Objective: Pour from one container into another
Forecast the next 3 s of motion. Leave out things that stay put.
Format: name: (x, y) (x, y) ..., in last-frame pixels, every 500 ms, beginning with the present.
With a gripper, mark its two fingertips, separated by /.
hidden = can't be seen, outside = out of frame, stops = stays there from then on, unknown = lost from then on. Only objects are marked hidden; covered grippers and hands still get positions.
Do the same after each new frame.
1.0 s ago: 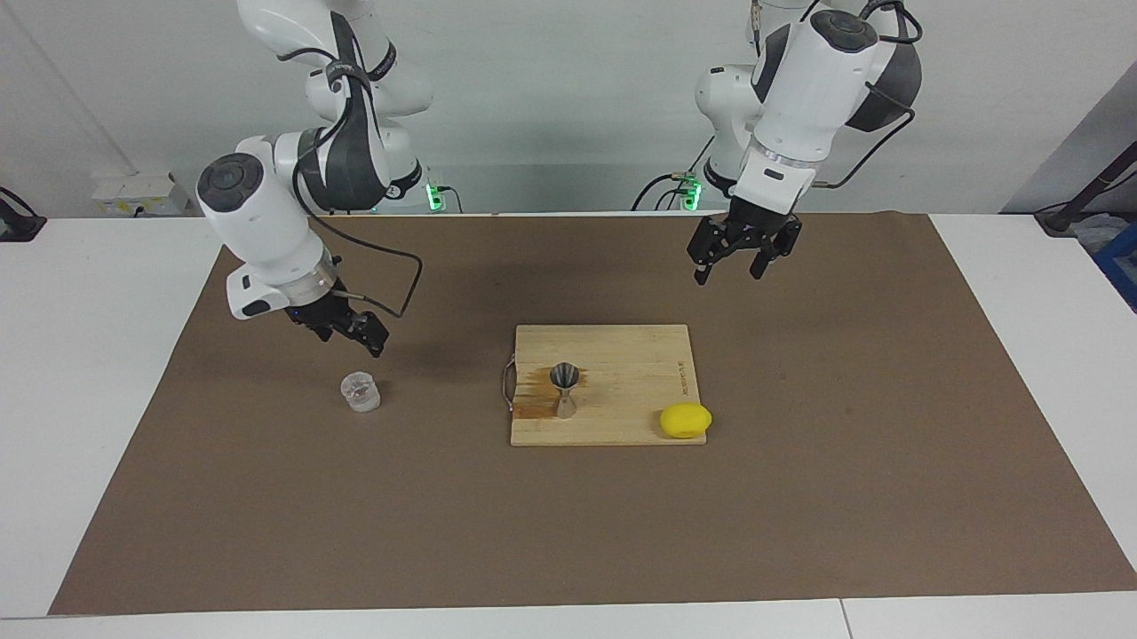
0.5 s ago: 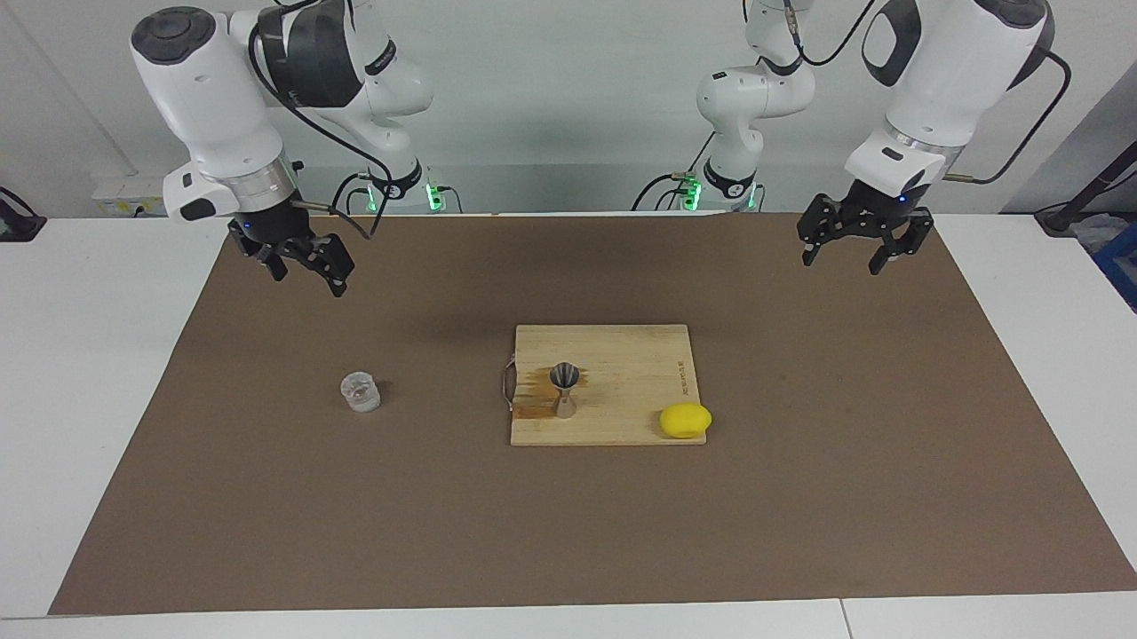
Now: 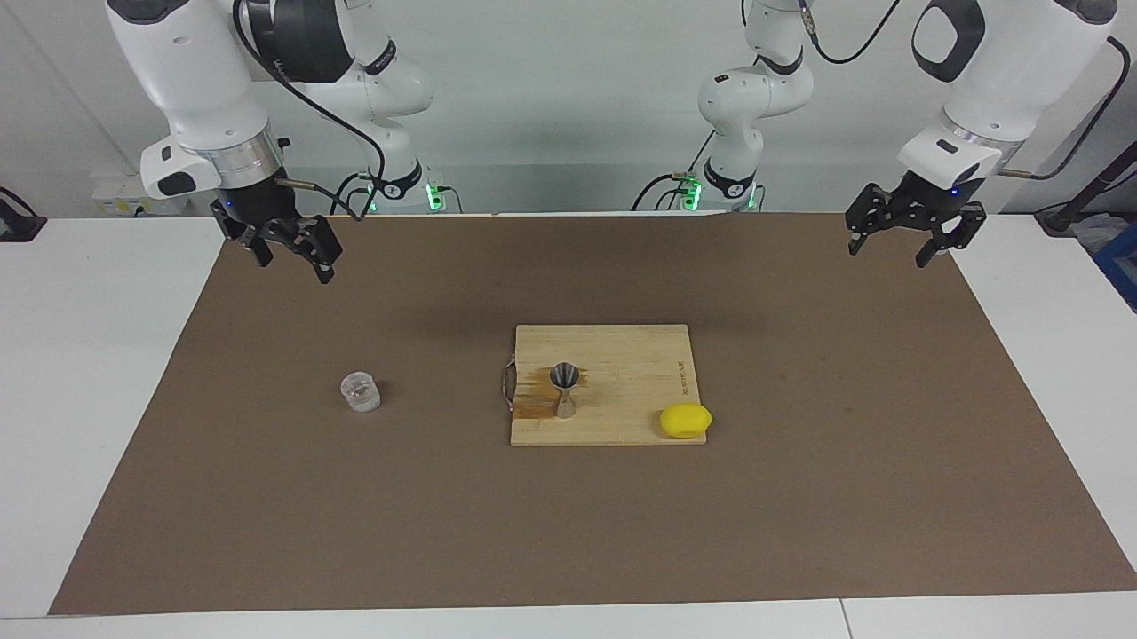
robot's right gripper: (266, 262)/(323, 277) (263, 257)/(320, 273) (268, 248)/(325, 263) (265, 241)/(322, 256) (268, 239)/(327, 253) (280, 243)/(339, 254) unknown

